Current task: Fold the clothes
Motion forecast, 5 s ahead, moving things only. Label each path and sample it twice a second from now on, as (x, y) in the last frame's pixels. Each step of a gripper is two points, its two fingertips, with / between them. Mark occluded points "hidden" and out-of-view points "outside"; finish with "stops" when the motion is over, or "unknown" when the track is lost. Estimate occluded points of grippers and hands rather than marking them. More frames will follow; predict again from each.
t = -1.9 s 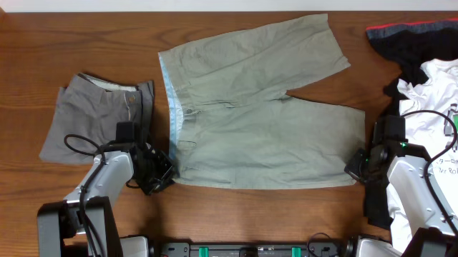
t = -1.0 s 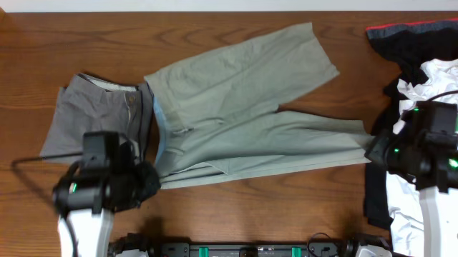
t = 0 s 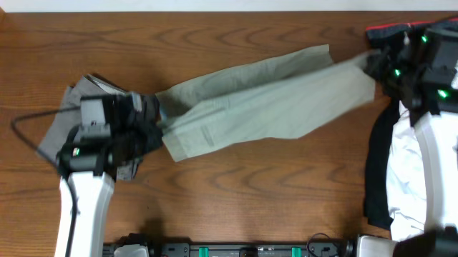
olive green shorts: (266, 102) (263, 92) (259, 94) (261, 91) (261, 91) (263, 96) (279, 119) stops
robot's left gripper: (159, 131)/(159, 130) (159, 103)/(160, 103) (157, 97)/(159, 96) (149, 97)/(166, 90) (180, 113)/(190, 111) (181, 127)/(191, 126) (168, 128)/(179, 126) (176, 115)/(188, 114) (190, 120)/(196, 120) (190, 125)/(197, 125) (190, 124)/(197, 124)
robot's right gripper: (371, 54)/(371, 54) (344, 29)/(344, 29) (329, 39)/(329, 39) (331, 26)/(341, 35) (324, 73)/(327, 75) (337, 98)/(337, 98) (357, 143)/(357, 143) (348, 95)/(350, 95) (343, 92)/(343, 92) (344, 67)/(344, 67) (290, 98)/(290, 98)

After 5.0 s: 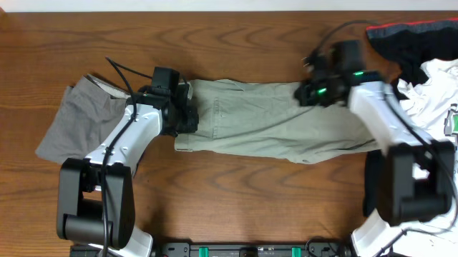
olive green shorts: (281, 119) (281, 116) (281, 116) (281, 116) (281, 116) (281, 116) (281, 116) (281, 116) (278, 127) stops
robot's left gripper: (190, 124)/(197, 124) (189, 126)/(197, 126) (187, 124)/(200, 124) (197, 101)/(203, 101) (210, 107)/(215, 108) (210, 104)/(216, 105) (216, 106)/(226, 106) (203, 103)/(214, 103) (195, 101)/(205, 101) (204, 91)/(218, 92) (240, 110)/(245, 111)
robot's right gripper: (290, 98)/(290, 98) (278, 76)/(278, 76) (298, 72)/(301, 72) (286, 133)/(287, 133) (290, 170)/(290, 170) (284, 168)/(284, 168) (286, 144)/(286, 144) (285, 149)/(285, 149) (289, 169)/(289, 169) (288, 168)/(288, 168) (292, 149)/(292, 149)

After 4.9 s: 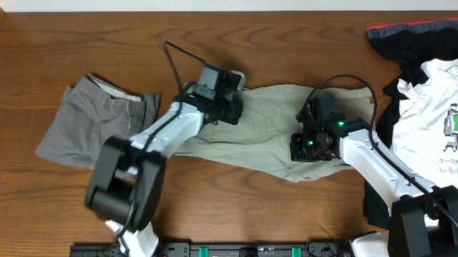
robot's left gripper: (238, 107)/(244, 109) (238, 109)/(244, 111) (218, 93)/(226, 94) (245, 87)/(257, 89) (274, 105)/(285, 110) (260, 96)/(270, 100) (232, 85)/(244, 85) (237, 122)/(250, 124) (246, 144)/(259, 147) (241, 154)/(254, 155) (242, 153)/(255, 154)
robot's right gripper: (292, 153)/(292, 153) (293, 158)/(293, 158) (295, 166)/(295, 166) (308, 150)/(317, 151) (322, 147)/(323, 147) (322, 177)/(322, 177) (323, 163)/(323, 163) (318, 105)/(318, 105) (298, 98)/(298, 98) (320, 79)/(321, 80) (370, 79)/(374, 81)

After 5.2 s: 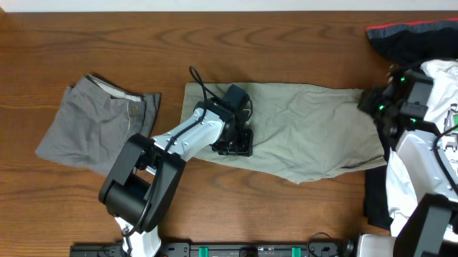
robot's left gripper: (242, 153)/(255, 154) (241, 153)/(256, 154) (241, 153)/(257, 154) (240, 143)/(257, 145) (243, 118)/(251, 120) (222, 115)/(229, 117) (194, 113)/(215, 115) (163, 118)/(190, 113) (173, 131)/(194, 126) (183, 124)/(202, 116) (198, 123)/(209, 119)
robot's right gripper: (361, 95)/(364, 97) (345, 93)/(345, 93) (358, 75)/(358, 75) (357, 68)/(361, 70) (289, 127)/(291, 127) (301, 149)/(301, 149) (298, 149)/(303, 150) (287, 143)/(295, 142) (278, 143)/(286, 142) (282, 142)/(290, 141) (282, 141)/(290, 140)

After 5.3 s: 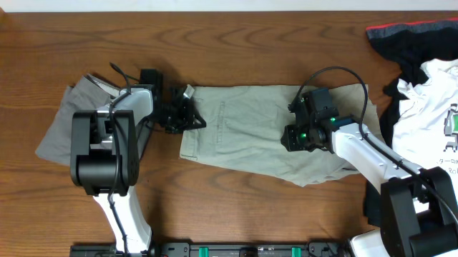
olive green shorts: (280, 130) (252, 133) (234, 134) (231, 132) (229, 131) (200, 121) (213, 126) (218, 124) stops
robot's left gripper: (204, 126)/(205, 126) (184, 134)/(184, 134) (157, 104)/(158, 104) (192, 90)/(193, 90) (169, 97)/(169, 97) (140, 80)/(140, 80) (203, 91)/(204, 91) (241, 112)/(243, 112) (240, 120)/(262, 122) (208, 79)/(210, 79) (199, 110)/(200, 110)
robot's right gripper: (282, 141)/(290, 140) (289, 134)/(297, 134) (302, 116)/(312, 116) (304, 118)/(314, 119) (322, 119)/(332, 121) (323, 119)/(334, 121) (323, 121)/(334, 123) (323, 123)/(333, 125) (323, 123)/(333, 125) (309, 118)/(313, 118) (251, 97)/(253, 96)

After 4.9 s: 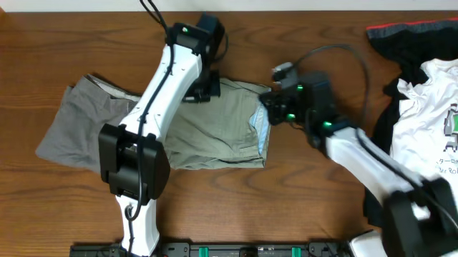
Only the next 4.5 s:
olive green shorts: (218, 124) (221, 123) (222, 123) (219, 127) (233, 129) (249, 131) (255, 133) (256, 136) (256, 136) (261, 105)
robot's left gripper: (200, 102)/(201, 101) (191, 143)/(192, 143) (183, 157)/(185, 157) (166, 129)/(193, 125) (160, 129)/(194, 124) (180, 137)/(210, 129) (200, 139)/(223, 129) (204, 146)/(218, 141) (198, 148)/(222, 141) (193, 131)/(221, 126)
robot's right gripper: (258, 97)/(260, 96) (261, 107)/(262, 107) (283, 110)/(283, 110) (253, 137)/(254, 136) (274, 148)/(275, 148) (298, 139)/(299, 139) (299, 139)/(300, 139) (286, 142)/(286, 142) (286, 168)/(286, 168) (304, 103)/(304, 103)

